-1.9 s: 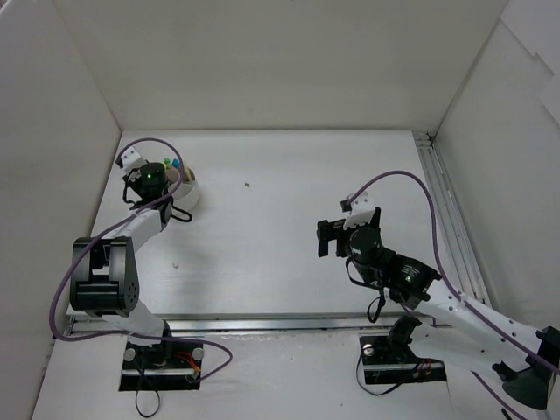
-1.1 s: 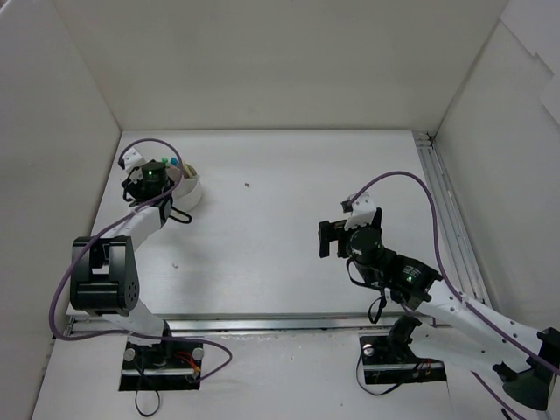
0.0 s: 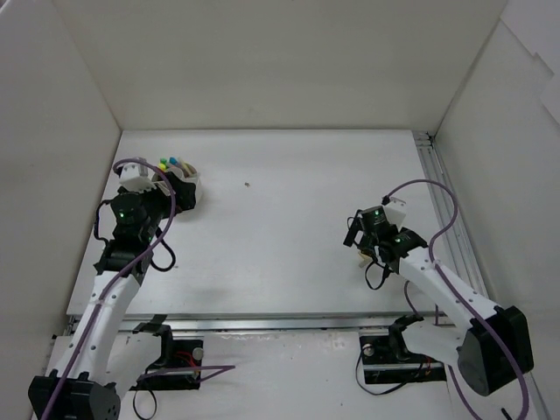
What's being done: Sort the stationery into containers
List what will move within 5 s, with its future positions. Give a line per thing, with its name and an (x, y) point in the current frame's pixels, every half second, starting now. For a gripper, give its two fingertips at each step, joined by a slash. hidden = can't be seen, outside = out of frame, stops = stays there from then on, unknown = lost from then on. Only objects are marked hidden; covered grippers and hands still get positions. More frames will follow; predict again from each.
white eraser: (364, 262) hidden hidden hidden hidden (282, 249) (282, 235) (255, 201) hidden hidden hidden
robot's left gripper: (165, 192)/(194, 185) (187, 200)/(215, 198) (189, 204)/(217, 202) (198, 207)/(226, 208) (262, 215)/(276, 234) (283, 219)/(286, 235) (286, 227)/(286, 228) (262, 197)/(263, 197) (204, 179)/(205, 179) (186, 173)/(188, 173) (187, 174)/(189, 175)
robot's right gripper: (351, 240)/(379, 252) (351, 260)/(375, 273) (364, 266)/(371, 269) (365, 258)/(365, 259) (304, 258)/(305, 258) (286, 254)/(286, 254) (284, 239)/(285, 239) (285, 235)/(294, 227) (308, 222)/(331, 218) (320, 223)/(343, 221) (323, 222)/(347, 220)

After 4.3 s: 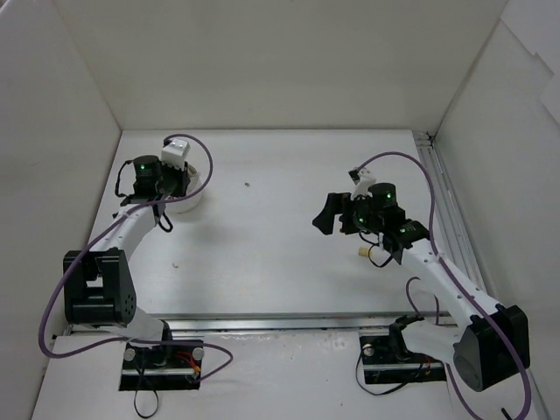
yellow eraser: (364, 252) (364, 252) (364, 252) (364, 252) (364, 252) hidden hidden (309, 240) (304, 237) (299, 234) (293, 231)
robot's left gripper: (189, 180)/(190, 180) (187, 173)/(189, 174) (184, 175)/(191, 178) (176, 162)/(202, 172) (198, 188)/(225, 198) (198, 192)/(226, 202) (205, 196)/(232, 208) (262, 210)/(275, 224) (284, 217)/(296, 229) (298, 228)/(301, 231) (296, 223)/(297, 224)
robot's right gripper: (314, 221)/(338, 218) (322, 222)/(346, 220) (324, 221)/(348, 220) (337, 225)/(362, 231) (347, 249)/(373, 260) (361, 253)/(367, 255) (346, 243)/(352, 243) (307, 246)/(312, 241) (299, 250)/(303, 244) (298, 241)/(302, 235) (291, 242)/(310, 220)

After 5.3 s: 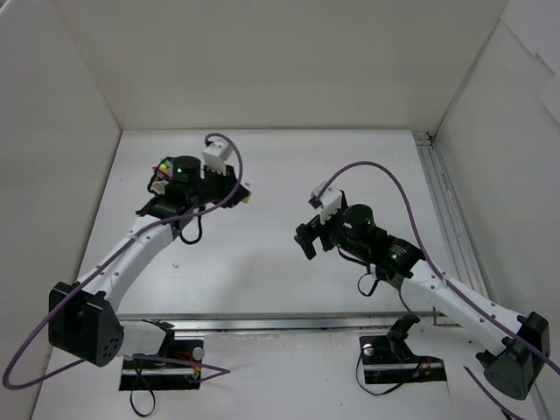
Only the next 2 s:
robot's left gripper: (246, 192)/(247, 192) (190, 175)/(192, 176) (186, 174)/(187, 175) (187, 180)/(195, 185) (167, 154)/(196, 169)
robot's right gripper: (295, 237)/(319, 215) (307, 235)/(334, 216) (310, 237)/(337, 219) stops

